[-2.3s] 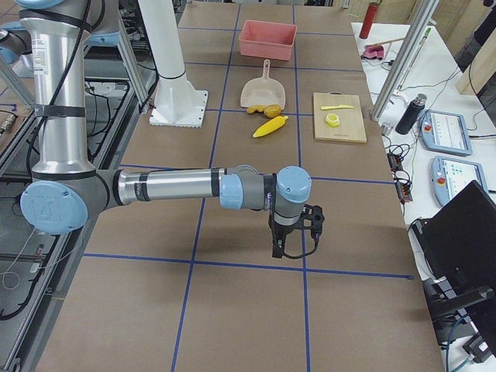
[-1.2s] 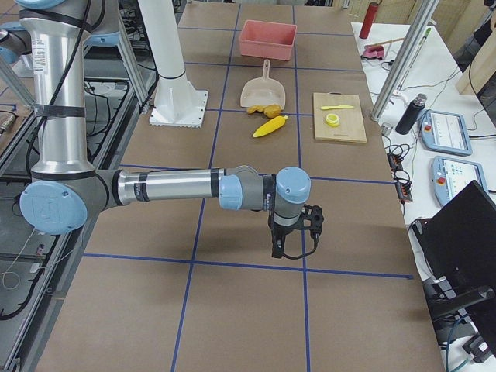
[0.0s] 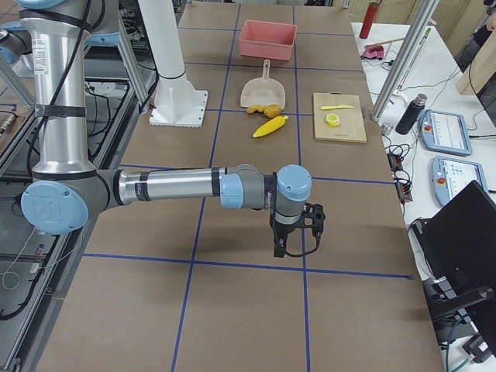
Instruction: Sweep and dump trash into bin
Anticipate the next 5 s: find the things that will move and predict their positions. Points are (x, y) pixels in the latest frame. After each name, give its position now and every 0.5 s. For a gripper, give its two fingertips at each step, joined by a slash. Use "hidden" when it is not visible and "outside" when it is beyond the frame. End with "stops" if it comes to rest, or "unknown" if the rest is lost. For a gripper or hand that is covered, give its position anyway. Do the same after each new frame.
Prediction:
beige hand brush with black bristles: hidden hidden hidden hidden (239, 191) (239, 191) (239, 191) (239, 191) (239, 191) (241, 189) (248, 180)
robot's right gripper: (279, 226)/(277, 252) (280, 223)/(279, 249) (283, 207)/(283, 233) (272, 187)/(271, 210) (251, 181)/(250, 203) (239, 174)/(236, 193) (229, 176)/(226, 195) (222, 177)/(218, 195) (219, 178)/(215, 195) (216, 186)/(214, 194) (218, 181)/(217, 186)

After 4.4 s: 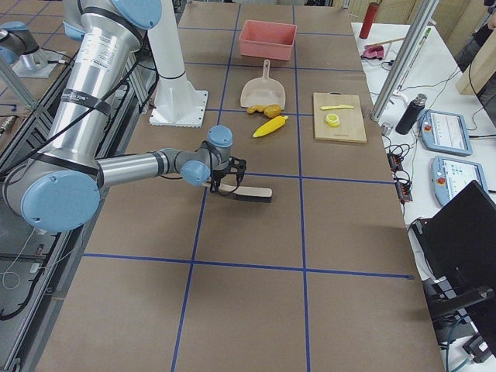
beige hand brush with black bristles: (239, 191) (246, 182) (253, 173) (259, 167) (265, 164) (265, 155) (264, 145) (264, 138) (265, 132) (265, 125) (264, 113)
yellow toy corn cob: (270, 126) (270, 126) (270, 126) (270, 126) (270, 126) (270, 126) (270, 126) (270, 126) (270, 124) (270, 120) (270, 108)
orange-brown toy potato: (272, 111) (272, 111) (272, 111) (272, 111) (272, 111) (272, 111) (272, 111) (272, 111) (272, 111) (272, 109) (272, 101)
robot's left gripper: outside/(261, 2) outside/(261, 2) outside (280, 7)/(274, 12) (284, 26)/(273, 29) (283, 45)/(269, 49) (281, 51)/(266, 53) (279, 59)/(263, 59) (275, 64)/(260, 63) (273, 68)/(258, 67) (272, 70)/(257, 68)
robot's right gripper: (217, 184)/(215, 194) (216, 185)/(215, 190) (224, 169)/(223, 174) (232, 168)/(232, 173) (238, 169)/(240, 174) (252, 150)/(253, 153) (246, 141)/(247, 144) (236, 137)/(236, 140) (238, 132)/(238, 135) (245, 126)/(245, 129) (244, 114)/(244, 118)

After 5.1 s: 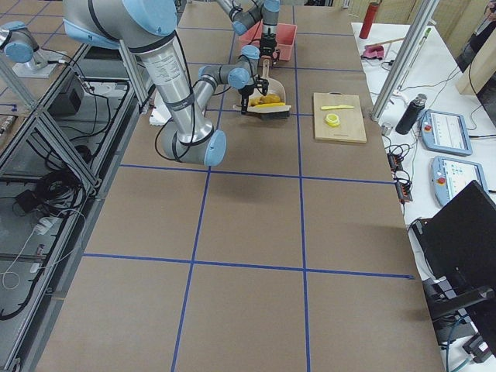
beige hand brush with black bristles: (264, 111) (258, 104) (251, 96) (251, 97) (249, 101) (248, 108) (255, 132) (263, 157) (265, 168) (264, 175) (262, 180)
beige dustpan: (263, 88) (263, 88) (263, 88) (263, 88) (263, 88) (264, 87) (277, 70) (289, 53) (285, 39) (276, 25) (269, 16)
yellow toy corn cob: (270, 106) (269, 100) (269, 93) (269, 94) (269, 94) (269, 93) (280, 74) (292, 55) (289, 41) (280, 27) (274, 19)
tan toy ginger root: (257, 101) (257, 95) (256, 89) (256, 89) (256, 89) (256, 87) (265, 72) (274, 56) (272, 41) (265, 27) (259, 18)
orange-brown toy potato: (272, 99) (269, 93) (267, 87) (267, 87) (267, 87) (267, 86) (276, 68) (286, 50) (281, 35) (270, 22) (264, 13)
robot's left gripper: (272, 70)/(258, 69) (269, 72)/(261, 71) (268, 72)/(262, 71) (268, 72)/(263, 72) (268, 72)/(263, 72) (269, 72)/(263, 72) (272, 68)/(266, 68) (283, 42)/(277, 43) (275, 13)/(271, 15) (259, 6)/(255, 7) (248, 4)/(244, 5)
robot's right gripper: (243, 112)/(243, 115) (236, 103)/(235, 106) (231, 94)/(231, 98) (231, 91)/(230, 95) (230, 98)/(229, 102) (225, 103)/(224, 107) (232, 120)/(232, 124) (238, 156)/(239, 161) (243, 181)/(243, 186) (241, 177)/(240, 182) (235, 174)/(234, 179)

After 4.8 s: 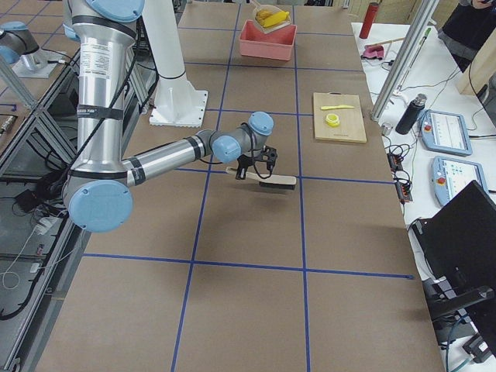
beige hand brush with black bristles: (264, 179) (259, 180) (254, 182) (252, 182) (251, 181) (251, 181) (251, 181) (251, 181) hidden hidden hidden
beige dustpan: (270, 16) (267, 15) (264, 13) (263, 11) (262, 9) (264, 11) (265, 13) (267, 24) (268, 57) (266, 83) (265, 91)
yellow toy corn cob: (275, 19) (273, 18) (271, 17) (272, 27) (273, 42) hidden hidden hidden hidden hidden hidden
tan toy ginger root: (260, 19) (258, 18) (256, 18) (258, 25) (263, 36) hidden hidden hidden hidden hidden hidden
orange-brown toy potato: (264, 14) (263, 13) (262, 11) (264, 14) (268, 18) (271, 27) (274, 35) (277, 41) (277, 41) hidden hidden
robot's left gripper: (251, 5)/(247, 6) (247, 2)/(244, 3) outside outside outside outside outside (267, 4)/(262, 4) (272, 41)/(266, 41) (271, 66)/(265, 66) (271, 76)/(265, 75)
robot's right gripper: (238, 174)/(237, 179) (230, 174)/(229, 179) (228, 176)/(227, 181) (228, 176)/(227, 185) (232, 168)/(230, 185) (261, 161)/(260, 180) (283, 174)/(287, 195) (279, 205)/(281, 230) (268, 222)/(269, 248) (265, 228)/(265, 255) (266, 237)/(265, 264)

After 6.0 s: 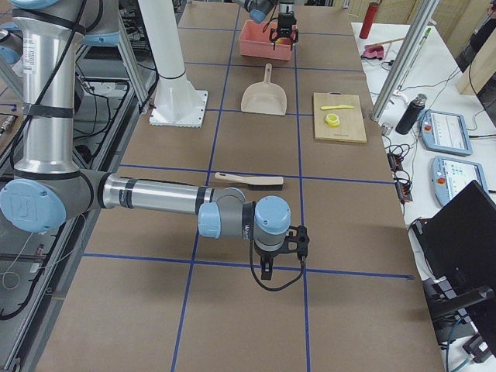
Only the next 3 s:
robot's left gripper: (290, 52)/(275, 52) (296, 26)/(284, 30) outside/(284, 2) outside outside stops

